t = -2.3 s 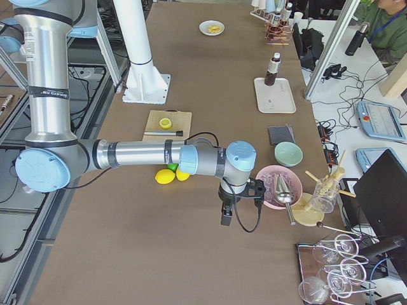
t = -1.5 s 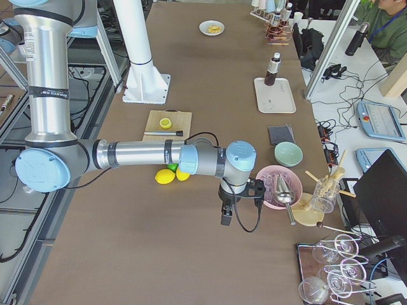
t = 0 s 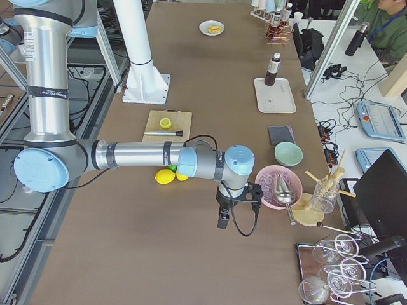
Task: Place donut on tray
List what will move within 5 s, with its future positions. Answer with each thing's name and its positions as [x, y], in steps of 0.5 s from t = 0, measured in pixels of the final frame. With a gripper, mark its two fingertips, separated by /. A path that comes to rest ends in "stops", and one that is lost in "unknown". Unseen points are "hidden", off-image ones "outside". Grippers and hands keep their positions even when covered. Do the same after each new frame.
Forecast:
white plate: [212, 28] [212, 28] [212, 28] [212, 28] [212, 28] [212, 28] [212, 28] [212, 28] [213, 28] [215, 29] [223, 35]
yellow twisted donut: [214, 29] [214, 29] [214, 29] [214, 29] [214, 29] [214, 29] [214, 29] [215, 29] [216, 29] [218, 30] [226, 36]
robot's left gripper: outside outside outside [221, 4]/[219, 8] [215, 13]/[212, 16] [214, 16]/[212, 19] [214, 19]/[212, 21] [214, 21]/[213, 22] [214, 22]/[214, 22] [217, 21]/[217, 22] [227, 23]/[227, 23]
robot's right gripper: [223, 203]/[221, 225] [229, 196]/[229, 218] [231, 178]/[235, 199] [230, 165]/[233, 183] [229, 157]/[232, 174] [228, 157]/[232, 174] [229, 158]/[232, 175] [230, 158]/[233, 175] [230, 158]/[233, 175] [234, 153]/[237, 170] [239, 133]/[241, 149]

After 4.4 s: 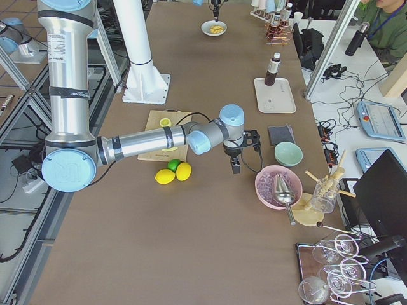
white plate: [214, 28] [221, 34] [229, 39] [228, 50] [222, 65] [216, 80] [214, 85] stops
yellow twisted donut: [216, 29] [224, 35] [232, 40] [232, 51] [226, 66] [221, 80] [218, 86] stops
robot's left gripper: [216, 21]/[216, 22] [225, 22]/[225, 22] [229, 31]/[229, 31] [228, 41]/[228, 41] [215, 58]/[215, 58] [208, 70]/[208, 70] stops
robot's right gripper: [232, 155]/[235, 172] [239, 138]/[241, 154] [237, 116]/[237, 131] [232, 104]/[231, 119] [225, 91]/[224, 106] [219, 84]/[218, 99] [217, 85]/[215, 100] [213, 91]/[212, 102] [210, 94]/[208, 103] [209, 96]/[208, 101] [208, 98]/[208, 98]

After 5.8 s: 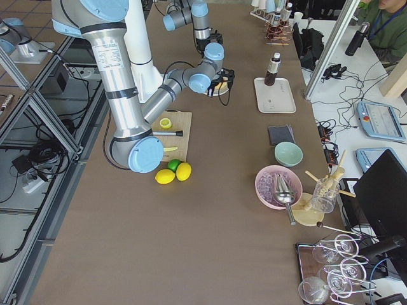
white plate: [215, 87] [229, 89] [243, 92] [256, 94] [265, 94] [273, 95] stops
yellow twisted donut: [219, 87] [233, 89] [247, 92] [261, 94] [269, 94] [277, 95] stops
robot's left gripper: [206, 70]/[207, 72] [207, 58]/[208, 63] [214, 44]/[213, 49] [224, 27]/[223, 32] [231, 9]/[229, 15] [232, 6]/[230, 11] [233, 5]/[231, 10] outside/[234, 5] outside outside outside
robot's right gripper: [210, 95]/[210, 95] [212, 95]/[212, 95] [227, 100]/[227, 101] [253, 102]/[253, 103] [267, 101]/[267, 102] [271, 102]/[270, 103] [273, 97]/[271, 103] [270, 105]/[268, 117] [258, 139]/[259, 154] [238, 189]/[241, 211] [229, 205]/[232, 230]

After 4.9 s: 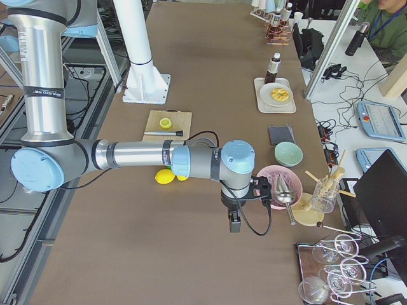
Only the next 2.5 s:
robot's right gripper: [230, 204]/[233, 228] [227, 208]/[229, 233] [226, 209]/[228, 234] stops

